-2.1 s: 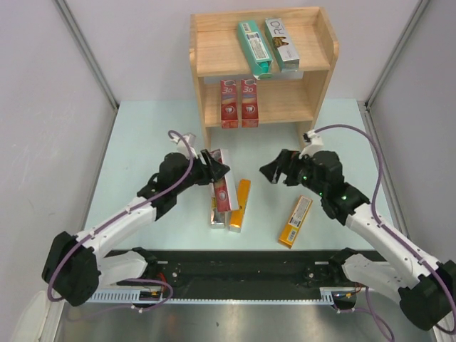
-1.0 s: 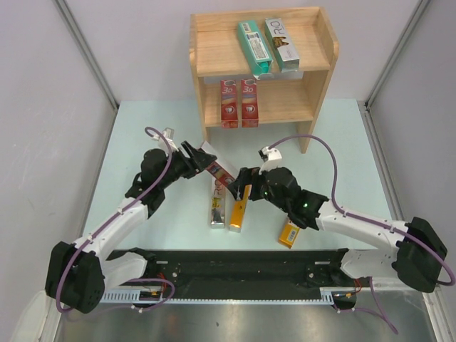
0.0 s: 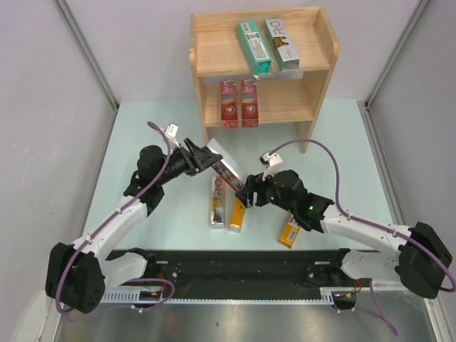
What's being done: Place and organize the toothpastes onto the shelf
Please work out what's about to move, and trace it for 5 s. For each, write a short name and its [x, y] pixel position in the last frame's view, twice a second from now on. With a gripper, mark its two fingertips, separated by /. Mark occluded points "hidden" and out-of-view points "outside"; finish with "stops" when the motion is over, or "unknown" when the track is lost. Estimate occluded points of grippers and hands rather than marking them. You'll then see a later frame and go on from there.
red toothpaste box: [227, 168] [230, 169] [233, 169] [236, 164] [243, 155] [250, 145] [273, 118] [279, 103] [274, 96] [268, 98] [268, 98]
robot's left gripper: [215, 159]/[221, 156] [218, 160]/[224, 156] [217, 159]/[225, 155] [197, 154]/[212, 151] [165, 156]/[185, 151] [162, 166]/[184, 159] [164, 171]/[185, 164] [166, 173]/[188, 167] [169, 179]/[190, 173] [170, 183]/[191, 177] [170, 185]/[191, 179]
robot's right gripper: [236, 194]/[251, 188] [237, 193]/[250, 187] [241, 193]/[248, 189] [246, 188]/[253, 185] [250, 184]/[257, 182] [255, 170]/[260, 170] [271, 144]/[273, 147] [276, 127]/[276, 132] [267, 116]/[267, 122] [262, 117]/[262, 123] [261, 111]/[261, 122]

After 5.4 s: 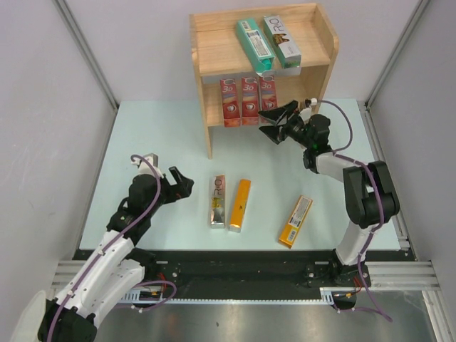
silver and orange toothpaste box: [218, 202] [218, 202] [218, 202] [218, 202] [218, 202] [218, 202] [217, 201] [207, 183] [202, 173] stops
robot's left gripper: [171, 186]/[191, 181] [175, 185]/[195, 180] [191, 188]/[211, 186] [196, 184]/[217, 182] [201, 183]/[223, 182] [209, 190]/[230, 191] [212, 196]/[225, 197] [207, 178]/[218, 177] [197, 167]/[206, 164] stops
robot's right gripper: [258, 113]/[260, 127] [263, 122]/[271, 131] [275, 156]/[294, 161] [278, 167]/[299, 172] [278, 167]/[298, 172] [276, 169]/[296, 174] [261, 177]/[281, 179] [245, 185]/[265, 184] [217, 195]/[234, 190] [206, 196]/[220, 193] [201, 202]/[213, 199]

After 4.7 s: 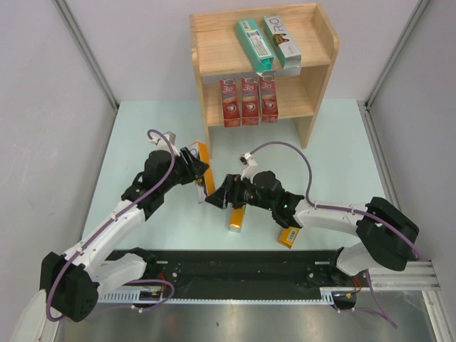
silver and orange toothpaste box: [202, 172] [202, 170] [202, 170] [209, 165] [217, 159] [222, 129] [224, 95] [222, 59] [223, 48] [223, 50] [222, 52]
robot's left gripper: [198, 168]/[207, 165] [198, 166]/[207, 162] [199, 166]/[208, 163] [191, 166]/[209, 158] [164, 160]/[185, 152] [162, 167]/[185, 158] [167, 170]/[190, 163] [170, 174]/[192, 167] [171, 175]/[194, 169] stops
robot's right gripper: [206, 199]/[218, 197] [200, 201]/[210, 199] [201, 196]/[209, 195] [204, 198]/[211, 197] [215, 187]/[222, 187] [225, 168]/[232, 167] [219, 123]/[226, 121] [215, 86]/[221, 86] [219, 75]/[223, 77] [216, 69]/[223, 74] [220, 75]/[229, 81]

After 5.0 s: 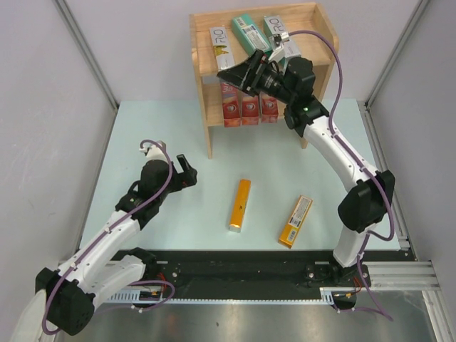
robot's left gripper: [172, 177]/[195, 171] [172, 177]/[195, 171] [172, 177]/[194, 171] [172, 178]/[194, 172] [172, 178]/[194, 171] [171, 178]/[194, 172] [176, 178]/[198, 173] [218, 178]/[241, 182] [235, 192]/[257, 200] [238, 196]/[251, 201] [237, 194]/[247, 197]
robot's right gripper: [219, 74]/[229, 80] [227, 77]/[233, 81] [223, 69]/[227, 72] [221, 75]/[230, 80] [221, 76]/[231, 80] [219, 78]/[223, 78] [232, 89]/[234, 81] [269, 115]/[285, 108] [283, 152]/[305, 151] [280, 161]/[302, 160] [276, 166]/[297, 165]

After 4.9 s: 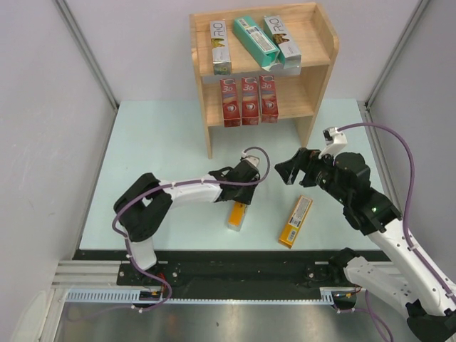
silver and orange toothpaste box: [241, 204] [224, 183] [212, 171] [212, 171] [210, 170] [207, 170] [217, 155] [236, 120] [247, 80] [242, 73] [238, 66]
robot's left gripper: [240, 195]/[250, 198] [224, 177]/[232, 177] [214, 161]/[216, 160] [214, 157]/[213, 157] [213, 159]/[213, 159] [209, 156]/[209, 156] [207, 155]/[209, 155] [198, 147]/[206, 151] [195, 151]/[207, 153] [193, 150]/[206, 152] [199, 132]/[213, 137]
robot's right gripper: [277, 166]/[298, 164] [262, 174]/[280, 171] [239, 188]/[249, 184] [218, 197]/[225, 194] [211, 198]/[214, 196] [210, 197]/[212, 195] [216, 187]/[219, 185] [234, 153]/[238, 151] [240, 112]/[243, 112] [239, 104]/[242, 105] [239, 96]/[241, 97]

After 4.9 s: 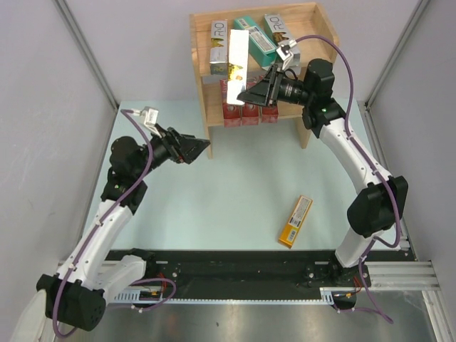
silver and orange toothpaste box: [237, 67] [239, 63] [239, 62] [238, 62] [237, 59] [233, 50] [229, 43] stops
robot's left gripper: [196, 137]/[209, 141] [230, 118]/[234, 121] [252, 108]/[254, 110] [254, 99]/[257, 101] [250, 84]/[253, 86] [250, 78]/[254, 80] [242, 71]/[246, 73] [247, 109]/[266, 125] [264, 174]/[281, 188] [296, 202]/[313, 218] [290, 210]/[307, 225]
robot's right gripper: [238, 97]/[240, 98] [240, 92]/[241, 95] [241, 89]/[242, 92] [245, 86]/[248, 91] [245, 80]/[249, 88] [253, 75]/[257, 84] [264, 83]/[267, 87] [274, 114]/[286, 116] [279, 152]/[298, 156] [310, 149]/[330, 157] [320, 149]/[341, 159]

